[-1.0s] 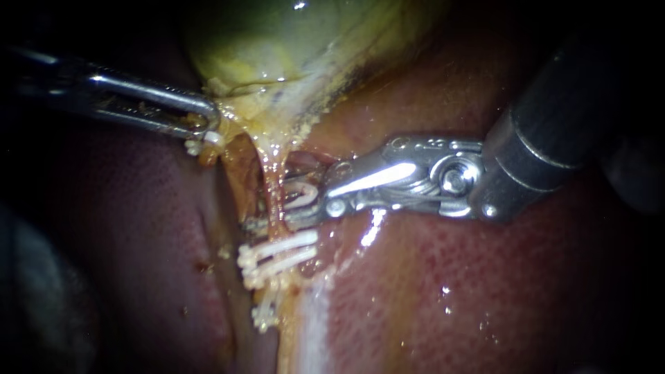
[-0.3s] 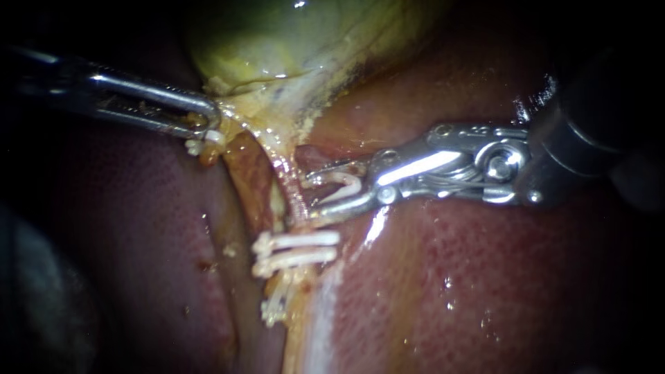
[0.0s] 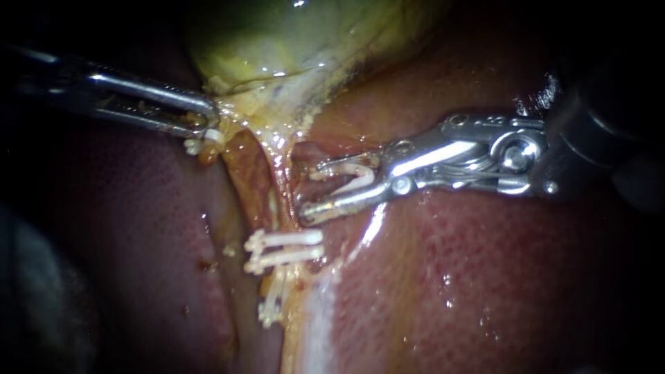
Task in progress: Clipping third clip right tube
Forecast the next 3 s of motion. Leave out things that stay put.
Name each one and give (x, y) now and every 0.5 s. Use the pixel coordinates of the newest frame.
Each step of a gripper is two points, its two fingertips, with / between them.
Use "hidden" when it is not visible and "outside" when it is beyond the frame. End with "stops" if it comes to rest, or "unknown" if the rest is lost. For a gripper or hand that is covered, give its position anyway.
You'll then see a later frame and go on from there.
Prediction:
white surgical clip: (341, 182) (342, 176) (308, 169) (284, 151) (269, 138) (270, 132) (268, 129)
thin tissue tube with clips: (288, 221) (287, 220) (287, 220) (284, 206) (282, 195) (282, 190) (282, 188)
right gripper: (300, 216)/(310, 172) (301, 207)/(304, 163) (259, 197)/(276, 158) (229, 177)/(247, 140) (212, 162)/(229, 127) (213, 155)/(229, 121) (209, 149)/(225, 118)

